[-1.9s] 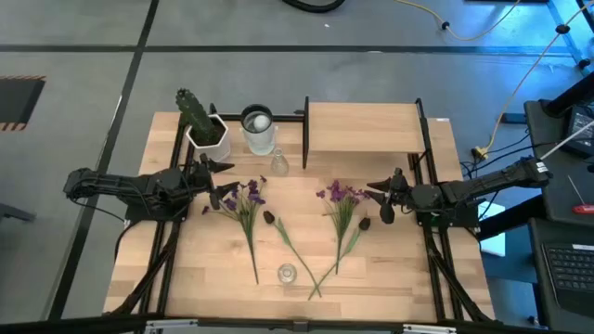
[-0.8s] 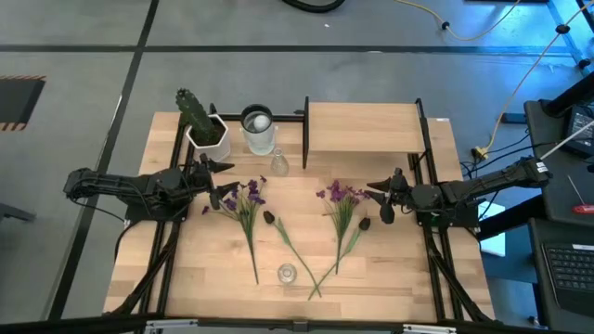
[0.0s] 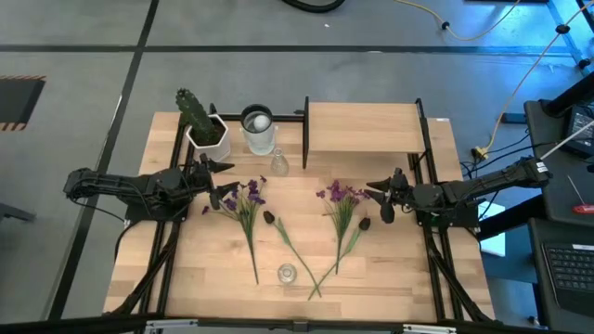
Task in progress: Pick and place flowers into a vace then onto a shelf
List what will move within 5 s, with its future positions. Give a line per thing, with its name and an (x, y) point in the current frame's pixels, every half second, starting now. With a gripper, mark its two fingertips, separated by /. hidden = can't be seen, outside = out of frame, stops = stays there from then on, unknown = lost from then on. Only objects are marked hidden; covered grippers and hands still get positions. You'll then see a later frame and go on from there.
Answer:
robot's left gripper: (235, 166)/(240, 182) (235, 166)/(240, 182) (235, 166)/(240, 182) (237, 171)/(240, 186) (238, 176)/(239, 190) (236, 169)/(239, 181) (237, 167)/(237, 180) (251, 169)/(261, 182) (241, 219)/(258, 225) (237, 234)/(255, 234) (240, 227)/(258, 225)
robot's right gripper: (364, 191)/(366, 185) (364, 190)/(366, 185) (364, 190)/(366, 185) (365, 190)/(367, 185) (366, 184)/(369, 180) (368, 180)/(371, 176) (369, 178)/(372, 174) (369, 178)/(372, 174) (365, 188)/(368, 183) stops

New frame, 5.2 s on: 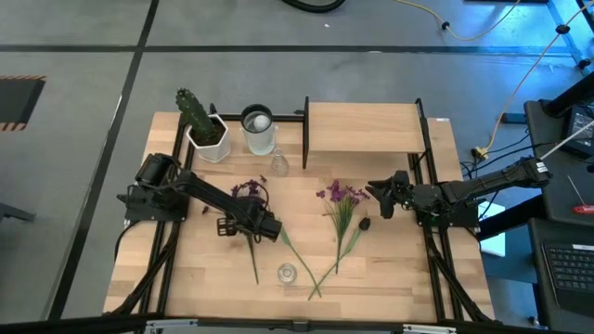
purple flower bunch: (244, 213) (244, 213) (248, 213) (249, 208) (249, 164) (259, 112) (275, 98) (273, 103) (270, 109) (266, 118) (264, 127)
robot's left gripper: (238, 228)/(255, 226) (241, 228)/(255, 226) (247, 228)/(253, 226) (250, 224)/(251, 224) (263, 182)/(263, 183) (259, 119)/(259, 119) (285, 107)/(285, 107) (279, 112)/(280, 113) (279, 116)/(279, 116) (272, 127)/(273, 128) (269, 136)/(270, 136)

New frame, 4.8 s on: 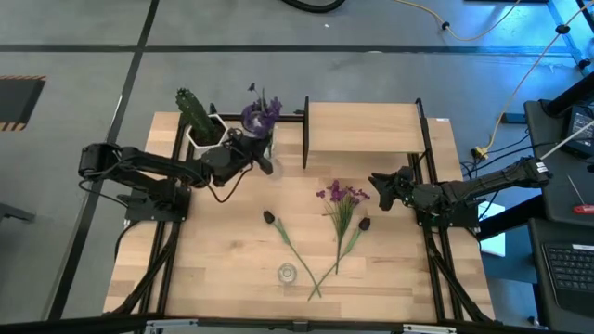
purple flower bunch: (264, 125) (264, 131) (269, 135) (274, 139) stops
robot's left gripper: (271, 134)/(272, 135) (269, 139)/(270, 139) (275, 144)/(275, 145) (273, 143)/(278, 149) (264, 150)/(271, 158) (268, 182)/(271, 192) (284, 216)/(285, 227) (285, 224)/(291, 228) (280, 226)/(285, 227) stops

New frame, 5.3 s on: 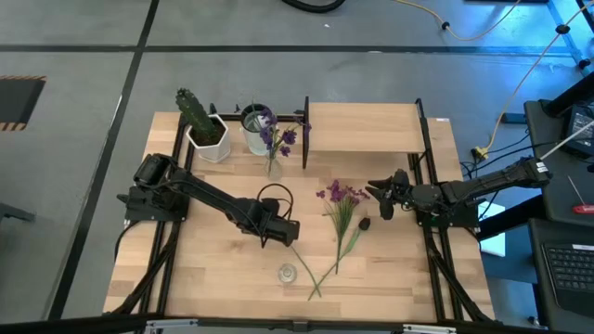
black tulip: (289, 245) (289, 245) (289, 245) (289, 245) (286, 239) (271, 207) (257, 176) (234, 142) (226, 128) (246, 120) (247, 122)
clear glass vase: (287, 274) (287, 274) (287, 274) (287, 274) (284, 275) (271, 282) (258, 289) (247, 294) stops
robot's left gripper: (276, 230)/(283, 230) (276, 228)/(287, 228) (276, 227)/(287, 227) (274, 232)/(284, 229) (274, 231)/(281, 230) (275, 228)/(275, 228) (277, 196)/(277, 196) (230, 127)/(231, 127) (221, 113)/(221, 113) (251, 110)/(251, 110) (240, 102)/(240, 102)

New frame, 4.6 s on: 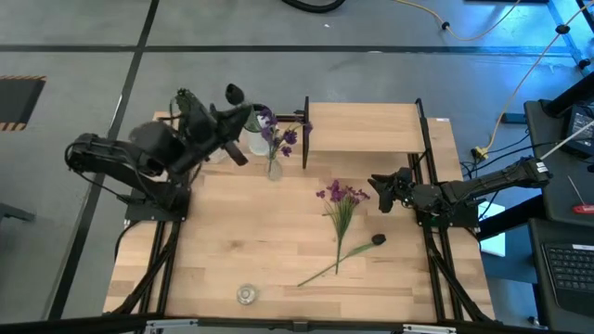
black tulip: (251, 118) (246, 122) (242, 127) (242, 132) (250, 137) (260, 138) (263, 140) stops
robot's left gripper: (250, 103)/(250, 104) (238, 106)/(238, 106) (235, 119)/(235, 119) (240, 123)/(240, 123) (249, 129)/(249, 129) (263, 135)/(263, 135) (269, 140)/(269, 140) (268, 139)/(269, 140) (264, 136)/(270, 142) (251, 140)/(259, 149) (257, 156)/(264, 166)

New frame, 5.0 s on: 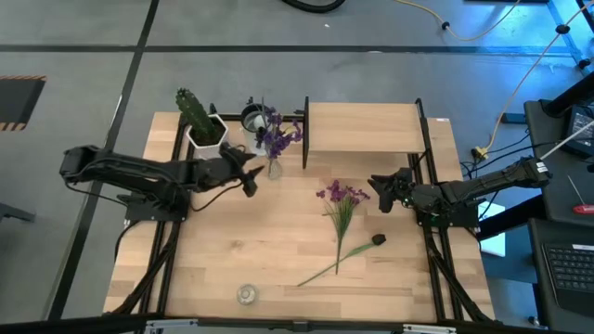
purple flower bunch: (276, 138) (276, 138) (276, 138) (276, 138) (277, 137) (285, 130) (295, 118) (321, 93) (338, 87) stops
black tulip: (265, 142) (265, 142) (265, 142) (265, 142) (267, 142) (273, 138) (282, 128) (307, 100) (326, 91) stops
clear glass vase: (274, 167) (274, 167) (274, 167) (274, 167) (276, 166) (286, 161) (300, 152) (322, 129) (330, 120) stops
robot's left gripper: (257, 156)/(264, 166) (259, 156)/(268, 166) (267, 155)/(275, 164) (272, 152)/(280, 161) (274, 154)/(278, 159) (280, 155)/(283, 159) (305, 138)/(308, 143) (328, 110)/(330, 116) (331, 106)/(334, 111) stops

